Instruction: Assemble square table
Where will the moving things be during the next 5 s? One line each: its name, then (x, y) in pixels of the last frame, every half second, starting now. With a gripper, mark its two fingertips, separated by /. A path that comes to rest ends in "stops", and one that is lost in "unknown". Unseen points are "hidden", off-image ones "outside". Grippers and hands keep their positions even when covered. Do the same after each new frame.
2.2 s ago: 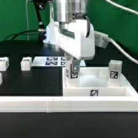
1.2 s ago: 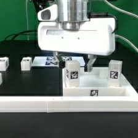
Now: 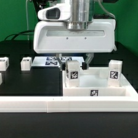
white table leg: (73, 74) (74, 74) (72, 74) (72, 75) (72, 74) (72, 74) (72, 74) (72, 74) (72, 74) (71, 74) (70, 74)
gripper: (63, 70)/(84, 69) (68, 70)/(79, 69) (67, 69)/(78, 70) (68, 68)/(76, 70) (70, 68)/(73, 71) (69, 67)/(75, 72) (65, 67)/(83, 71) (61, 68)/(84, 70) (59, 69)/(84, 69) (64, 69)/(76, 69) (64, 69)/(76, 69)

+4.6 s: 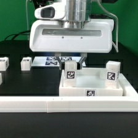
white square tabletop: (91, 84) (90, 84) (86, 85) (84, 85) stops
white table leg: (71, 74) (69, 74) (64, 74) (61, 74) stops
white table leg: (112, 75) (112, 76) (108, 78) (105, 79) stops
gripper: (64, 69)/(76, 69) (65, 69)/(76, 69) (59, 68)/(69, 70) (57, 67)/(66, 70) (55, 65)/(78, 69) (54, 64)/(78, 68) (47, 61)/(72, 62) (46, 60)/(71, 62) (44, 62)/(67, 63) (40, 68)/(63, 71) (38, 69)/(60, 71)

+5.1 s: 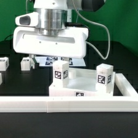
white square tabletop: (83, 85) (83, 85) (83, 85) (83, 85) (83, 85) (83, 85) (80, 85) (78, 84) (78, 84) (79, 83) (79, 81)
white table leg: (61, 74) (61, 74) (61, 74) (61, 74) (61, 74) (61, 74) (58, 74) (56, 74) (56, 74) (58, 73) (64, 72)
white table leg: (104, 79) (104, 79) (104, 79) (104, 79) (104, 79) (104, 79) (101, 78) (99, 78) (99, 78) (101, 75) (103, 72)
gripper: (38, 69)/(60, 72) (38, 70)/(59, 72) (40, 71)/(61, 73) (44, 72)/(65, 74) (42, 77)/(63, 79) (44, 79)/(65, 81) (52, 79)/(57, 80) (54, 79)/(55, 80) (54, 79)/(55, 80) (53, 79)/(55, 79) (51, 79)/(53, 79)

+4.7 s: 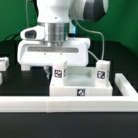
white square tabletop: (79, 82) (79, 80) (79, 79) (77, 77) (70, 75) (67, 74) (67, 74) (64, 74) (60, 75) (60, 79) (65, 81)
white table leg: (60, 73) (67, 71) (75, 70) (81, 68) (81, 66) (86, 64) (89, 64) hidden hidden hidden hidden
white table leg: (102, 74) (104, 70) (105, 66) (104, 63) (96, 60) (87, 58) (85, 58) hidden (64, 56) (63, 58) (66, 58)
gripper: (52, 79)/(54, 79) (50, 79)/(52, 79) (49, 79)/(51, 79) (57, 80)/(58, 79) (54, 80)/(56, 79) (58, 80)/(59, 79) (63, 83)/(63, 82) (66, 83)/(65, 82) (74, 85)/(73, 84) (74, 87)/(73, 86) (87, 87)/(85, 86)

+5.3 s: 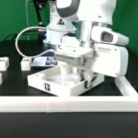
white square tabletop: (66, 81) (70, 81) (72, 81) (67, 82) (63, 82) (62, 83) (55, 86) (66, 86) (72, 85) (77, 85) (83, 84)
white table leg: hidden hidden hidden hidden hidden (85, 64) (78, 65) (89, 65) (94, 64) (99, 64) (103, 64)
white table leg: (66, 58) (68, 58) (70, 58) (62, 59) (52, 59) (49, 59) (41, 63) (52, 63) (57, 62) (62, 62) (67, 61)
gripper: (86, 87)/(85, 86) (96, 88)/(94, 87) (95, 88)/(93, 87) (94, 88)/(91, 87) (90, 88)/(88, 88) (96, 87)/(93, 87) (88, 88)/(86, 88) (96, 87)/(94, 87) (97, 88)/(95, 87) (112, 88)/(110, 87) (113, 88)/(111, 88)

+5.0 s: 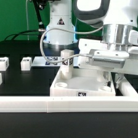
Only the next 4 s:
gripper: (113, 88)/(111, 88) (114, 89)/(109, 88) (115, 90)/(93, 84) (114, 69)/(88, 66) (98, 62)/(72, 59) (79, 66)/(59, 64) (54, 65)/(45, 64) (45, 64)/(43, 64) (34, 64)/(44, 65)

